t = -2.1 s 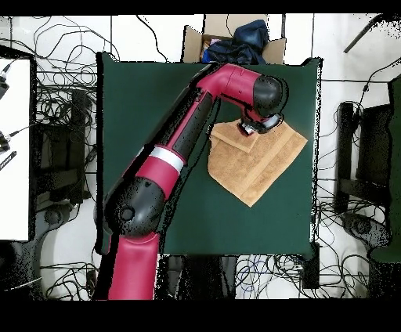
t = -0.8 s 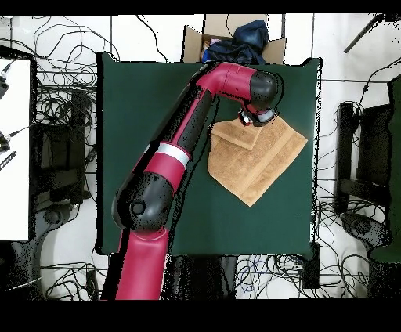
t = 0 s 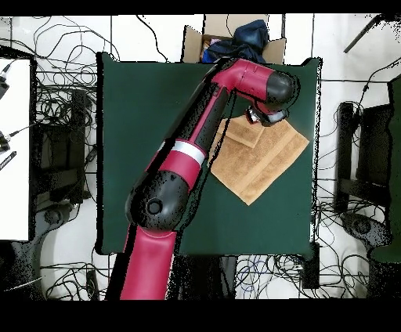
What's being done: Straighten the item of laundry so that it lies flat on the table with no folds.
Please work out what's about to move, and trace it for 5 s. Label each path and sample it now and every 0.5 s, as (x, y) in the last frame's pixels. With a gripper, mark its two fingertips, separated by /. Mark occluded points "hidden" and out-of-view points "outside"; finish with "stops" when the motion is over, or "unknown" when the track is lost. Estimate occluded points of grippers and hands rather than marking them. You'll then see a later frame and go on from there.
gripper: (256, 119)/(256, 119) (261, 114)/(261, 114) (273, 110)/(273, 110) (286, 118)/(286, 118) (282, 128)/(282, 128) (274, 126)/(274, 126) (272, 125)/(272, 125) (262, 122)/(262, 122) (247, 124)/(247, 124) (239, 133)/(239, 133) (243, 137)/(243, 137)

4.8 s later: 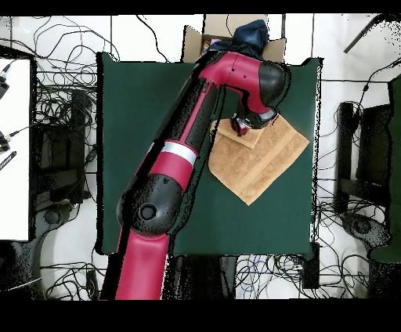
gripper: (240, 135)/(240, 135) (246, 143)/(246, 143) (246, 146)/(246, 146) (246, 145)/(246, 145) (246, 144)/(247, 144) (241, 144)/(250, 140) (241, 143)/(250, 139) (242, 142)/(251, 137) (242, 142)/(251, 138) (248, 140)/(248, 140) (248, 140)/(248, 140)

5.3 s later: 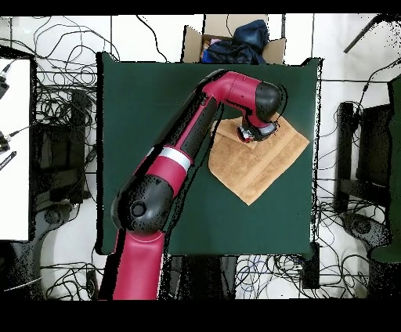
tan towel: (254, 151) (253, 149) (251, 137) (249, 125) stops
gripper: (247, 140)/(247, 140) (247, 135)/(247, 135) (247, 119)/(247, 119) (247, 110)/(247, 110) (246, 110)/(246, 110) (239, 106)/(239, 106) (235, 94)/(235, 94) (247, 100)/(247, 100) (250, 131)/(250, 131) (245, 136)/(254, 131) (245, 136)/(254, 131)

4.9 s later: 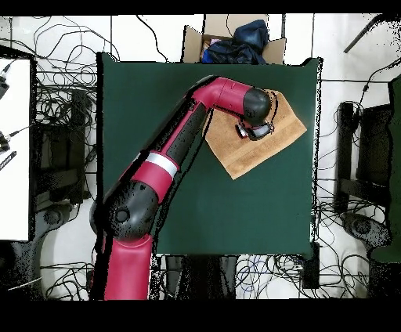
tan towel: (249, 126) (249, 126) (250, 129) (251, 130) (251, 131) (251, 135) (251, 138) (251, 145) (252, 153) stops
gripper: (245, 136)/(254, 131) (245, 136)/(254, 132) (243, 150)/(252, 146) (244, 151)/(253, 148) (244, 152)/(253, 148) (245, 157)/(253, 153) (245, 160)/(253, 155) (244, 166)/(252, 162) (243, 181)/(252, 178) (244, 201)/(254, 198) (249, 219)/(259, 216)

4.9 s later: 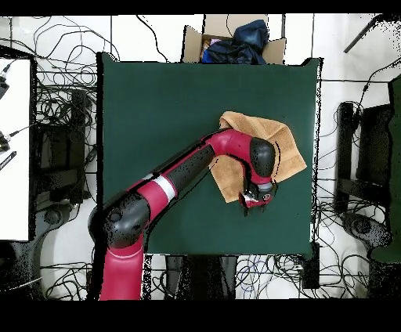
gripper: (247, 216)/(257, 213) (255, 216)/(265, 213) (265, 191)/(275, 188) (269, 156)/(280, 152) (264, 134)/(274, 130) (262, 130)/(272, 125) (264, 137)/(274, 132) (267, 137)/(277, 133) (268, 137)/(279, 133) (268, 138)/(278, 134) (267, 134)/(278, 131)

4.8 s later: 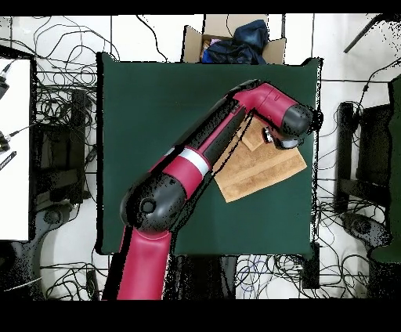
tan towel: (252, 154) (251, 153) (250, 150) (250, 148) (250, 146) (251, 144) (250, 142) (249, 140) (248, 138) stops
gripper: (267, 137)/(277, 133) (265, 126)/(275, 124) (257, 117)/(267, 116) (257, 115)/(267, 115) (258, 111)/(267, 110) (258, 110)/(266, 109) (254, 106)/(262, 105) (245, 99)/(253, 98) (239, 97)/(245, 96) (235, 96)/(242, 95) (232, 96)/(238, 95)

